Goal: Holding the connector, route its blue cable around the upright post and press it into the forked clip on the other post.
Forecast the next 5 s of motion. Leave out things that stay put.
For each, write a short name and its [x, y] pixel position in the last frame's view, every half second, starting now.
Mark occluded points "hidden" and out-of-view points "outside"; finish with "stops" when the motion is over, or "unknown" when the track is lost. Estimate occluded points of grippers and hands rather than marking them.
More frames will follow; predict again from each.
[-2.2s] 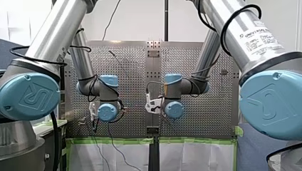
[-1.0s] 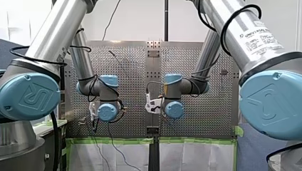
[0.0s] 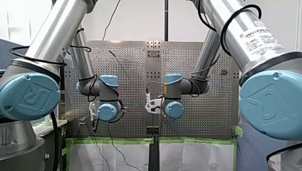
robot's left gripper: [119, 104] [119, 104] [119, 104] [119, 104] [119, 104] [119, 104] [119, 104] [119, 104] [121, 102] [124, 101] [123, 94]
robot's right gripper: [162, 101] [162, 101] [162, 101] [162, 101] [162, 101] [162, 101] [162, 101] [159, 106] [159, 106] [159, 106] [155, 107]

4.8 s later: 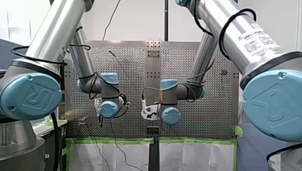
blue cable with connector: [116, 140] [119, 133] [112, 125] [111, 117] [116, 108] [108, 105] [103, 104] [108, 103] [113, 102] [113, 103] [112, 106]
robot's left gripper: [123, 99] [121, 90] [117, 78] [113, 66] [104, 53] [99, 43] [101, 45] [97, 45] [97, 43] [98, 49] [102, 61]
robot's right gripper: [158, 107] [159, 97] [160, 85] [157, 67] [154, 53] [153, 51] [153, 49] [153, 45] [153, 43] [154, 49] [155, 58]

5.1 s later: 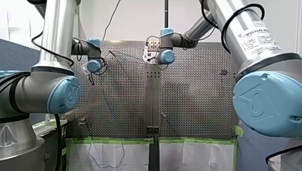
blue cable with connector: [112, 107] [116, 106] [118, 105] [118, 104] [119, 103] [120, 102] [121, 102] [122, 103] [123, 104] stops
robot's left gripper: [102, 62] [105, 63] [106, 66] stops
robot's right gripper: [155, 60] [158, 68] [166, 78] [176, 86] [188, 94] [196, 104] [197, 120] [199, 133] [197, 142] [196, 151] [196, 152]

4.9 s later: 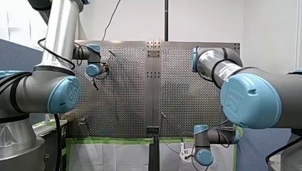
robot's left gripper: [106, 67] [106, 67] [105, 70] [104, 67] [97, 65] [94, 50] [93, 32] [101, 26] [102, 40] [101, 44] [100, 47]
robot's right gripper: [197, 153] [194, 144] [195, 135] [198, 126] stops

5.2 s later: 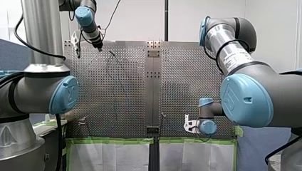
robot's left gripper: [99, 47] [99, 46] [104, 43] [111, 53] [117, 59] [119, 64] [120, 65] [119, 59] [117, 55] [118, 56] [115, 57]

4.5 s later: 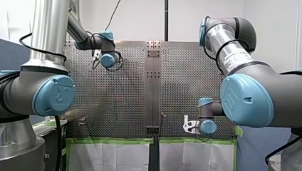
robot's left gripper: [118, 56] [115, 57] [118, 61] [116, 58] [117, 66] [117, 78] [118, 88] [118, 88] [118, 89] [121, 96] [121, 96]

